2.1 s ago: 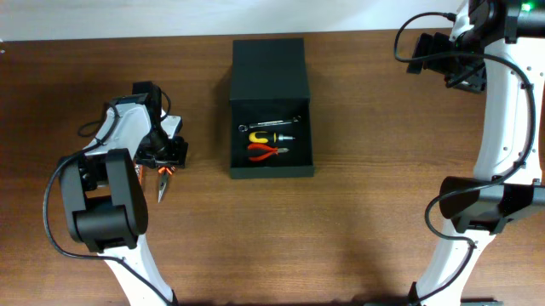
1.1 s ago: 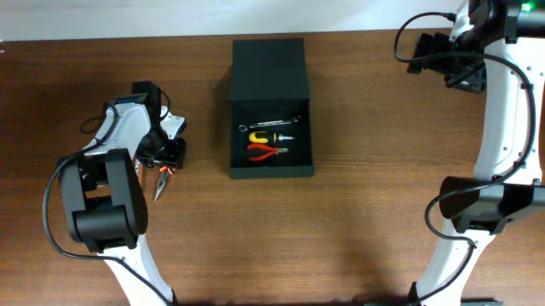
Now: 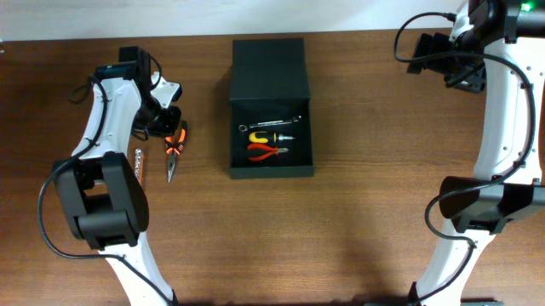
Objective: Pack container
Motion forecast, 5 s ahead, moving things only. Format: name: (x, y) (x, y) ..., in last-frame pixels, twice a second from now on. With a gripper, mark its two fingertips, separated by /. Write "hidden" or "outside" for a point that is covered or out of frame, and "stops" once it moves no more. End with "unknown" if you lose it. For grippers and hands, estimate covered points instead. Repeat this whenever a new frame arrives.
robot's left gripper: (170, 135)/(170, 135) (161, 138)/(178, 139) (159, 148)/(187, 148) (162, 153)/(188, 154) (170, 152)/(179, 153) (170, 152)/(180, 153) (161, 163)/(190, 165) (166, 168)/(182, 169) (171, 167)/(176, 167) (171, 165)/(176, 166) (172, 159)/(177, 160)

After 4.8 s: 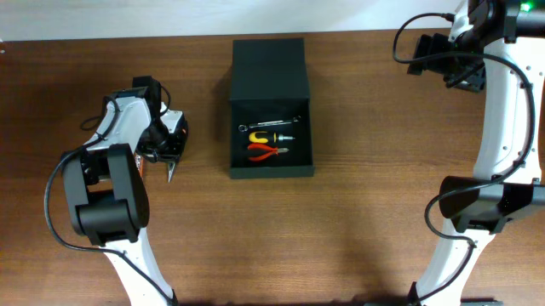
black box with hinged lid: (271, 109) (271, 109) (271, 109) (271, 109) (271, 109) (271, 109) (271, 109) (269, 121) (267, 125) stops
orange and black needle-nose pliers: (175, 152) (175, 144) (186, 125) (221, 90) (241, 115) (262, 140) (278, 160) (274, 170) (272, 176) stops
silver wrench: (270, 124) (270, 124) (270, 124) (270, 124) (270, 124) (270, 124) (270, 124) hidden (266, 140) stops
yellow and black screwdriver: (271, 137) (271, 137) (271, 137) (271, 137) hidden hidden hidden hidden (269, 149) stops
small red cutting pliers: (267, 151) (267, 151) (267, 151) (267, 151) hidden hidden hidden hidden (267, 166) stops
robot's left gripper: (172, 161)/(177, 162) (170, 154)/(175, 155) (177, 134)/(182, 135) (209, 97)/(214, 101) (255, 111)/(258, 116) (261, 148)/(263, 153) (265, 161)/(266, 166) (256, 153)/(263, 181) (261, 122)/(274, 148) (194, 110)/(222, 123) (126, 158)/(158, 154)

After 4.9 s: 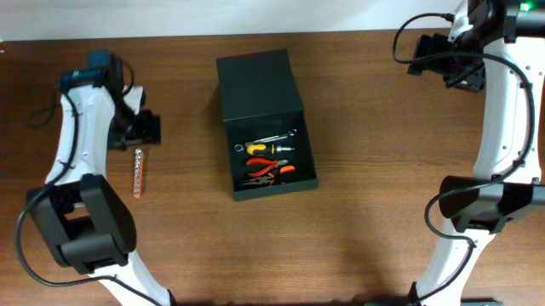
orange socket rail: (138, 173) (138, 173) (140, 172) (140, 173) (149, 139) (158, 105) hidden hidden hidden (260, 129) (260, 129)
robot's left gripper: (127, 147)/(160, 144) (124, 175)/(157, 171) (134, 178)/(154, 176) (142, 177)/(145, 177) (126, 147)/(130, 147) (219, 97)/(222, 101) (258, 127)/(259, 131) (261, 129)/(262, 132) (254, 113)/(268, 147) (247, 72)/(280, 101) (159, 81)/(187, 74)
robot's right gripper: (409, 71)/(447, 82) (409, 71)/(447, 82) (409, 71)/(447, 82) (409, 71)/(447, 82) (409, 71)/(447, 82) (409, 71)/(447, 82) (409, 71)/(447, 82) (409, 71)/(447, 82) (409, 71)/(447, 82) (409, 71)/(447, 82) (414, 75)/(420, 76)

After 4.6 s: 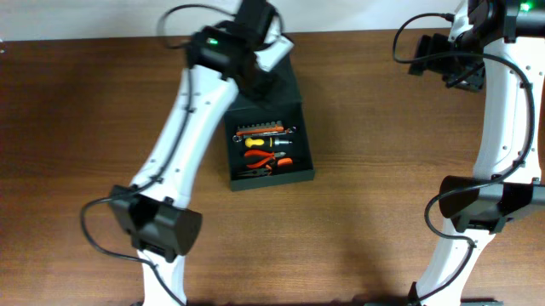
black box with hinged lid: (264, 117) (264, 117) (264, 117) (267, 116) (270, 114) (272, 113) (274, 111) (271, 108) (267, 110) stops
orange socket rail: (260, 129) (260, 129) (260, 129) (262, 128) (265, 126) (267, 125) (269, 123) (266, 120) (261, 122) stops
robot's left gripper: (232, 74)/(270, 96) (158, 80)/(174, 75) (180, 106)/(190, 101) (215, 114)/(221, 112) (224, 100)/(230, 96) (229, 95)/(234, 91) (238, 82)/(242, 77) (236, 82)/(240, 78) (228, 83)/(234, 75) (215, 91)/(225, 75) (221, 88)/(221, 88)
robot's right gripper: (410, 71)/(445, 82) (408, 78)/(408, 78) (362, 120)/(362, 120) (353, 119)/(353, 119) (352, 101)/(352, 101) (329, 104)/(329, 104) (321, 98)/(321, 98) (307, 83)/(307, 83) (304, 84)/(304, 84) (304, 86)/(304, 86) (304, 91)/(304, 91)

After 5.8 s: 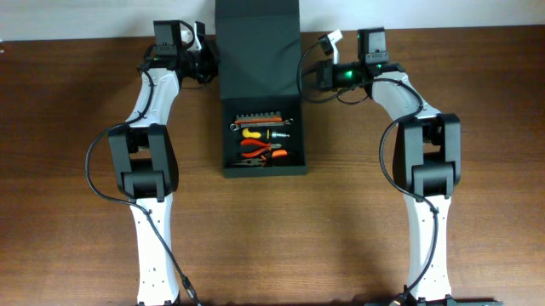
black box with hinged lid: (261, 88) (261, 89) (260, 108) (260, 139) (260, 152) (260, 150) (260, 147) (258, 131) (256, 126) stops
robot's left gripper: (236, 58)/(236, 58) (237, 56)/(237, 56) (225, 40)/(225, 40) (216, 72)/(216, 72) (225, 101)/(225, 101) (231, 110)/(231, 110) (233, 134)/(233, 134) (232, 132)/(232, 132) (232, 132)/(232, 132) (231, 133)/(235, 134) (216, 124)/(244, 126)
robot's right gripper: (294, 78)/(294, 78) (301, 65)/(301, 65) (304, 47)/(304, 47) (304, 81)/(304, 81) (311, 133)/(311, 133) (304, 173)/(304, 172) (289, 191)/(289, 191) (284, 167)/(284, 167) (270, 162)/(270, 162) (295, 165)/(295, 165) (327, 137)/(327, 137)

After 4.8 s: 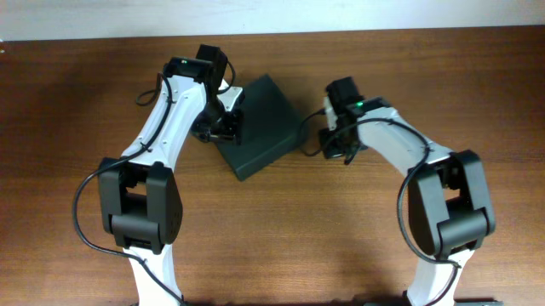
robot's left gripper: (224, 141)/(240, 143) (191, 118)/(217, 119) (170, 131)/(170, 131) (189, 119)/(189, 119) (200, 128)/(200, 128) (204, 121)/(204, 121) (211, 113)/(211, 113) (217, 105)/(217, 105) (176, 109)/(182, 107) (114, 74)/(121, 73) (77, 109)/(106, 110)
robot's right gripper: (333, 151)/(333, 151) (317, 125)/(317, 125) (310, 127)/(310, 127) (308, 139)/(308, 139) (314, 135)/(314, 135) (309, 124)/(309, 124) (298, 147)/(298, 147) (297, 142)/(297, 142) (320, 124)/(320, 124) (385, 76)/(385, 76) (450, 146)/(453, 145)

